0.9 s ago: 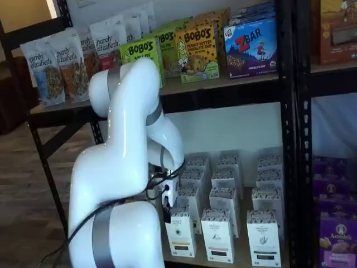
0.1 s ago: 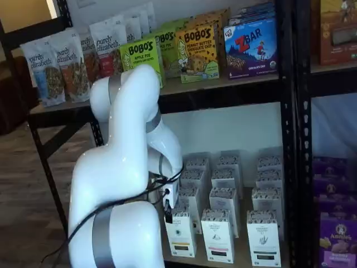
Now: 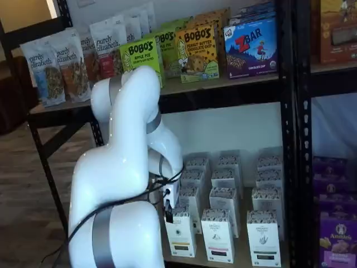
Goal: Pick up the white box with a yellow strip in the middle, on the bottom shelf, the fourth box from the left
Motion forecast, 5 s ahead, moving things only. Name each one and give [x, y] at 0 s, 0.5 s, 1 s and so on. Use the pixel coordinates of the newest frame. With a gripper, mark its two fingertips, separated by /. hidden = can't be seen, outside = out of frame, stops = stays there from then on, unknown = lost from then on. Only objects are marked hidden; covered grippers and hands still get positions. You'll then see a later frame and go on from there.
gripper: [170, 219]/[175, 202] [174, 218]/[178, 201] [176, 219]/[181, 202] [177, 222]/[181, 205] [177, 223]/[181, 206] [178, 224]/[182, 208] [178, 224]/[182, 210] [178, 224]/[182, 210] [178, 223]/[181, 211] stops

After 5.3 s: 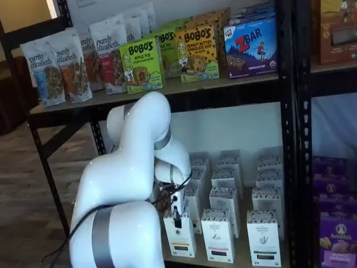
white box with yellow strip: [180, 232] [178, 233] [176, 234] [172, 237] [168, 241] [165, 243] [164, 239] [162, 232] [157, 219] [153, 207] [148, 196]
gripper: [179, 223]/[181, 213] [177, 223]/[180, 213] [174, 225]/[177, 214] [169, 227]/[172, 216] [165, 232]/[168, 220] [161, 235]/[165, 222] [160, 230]/[164, 217] [158, 220]/[162, 207] [152, 207]/[157, 194] [146, 193]/[152, 181] [143, 181]/[148, 169]

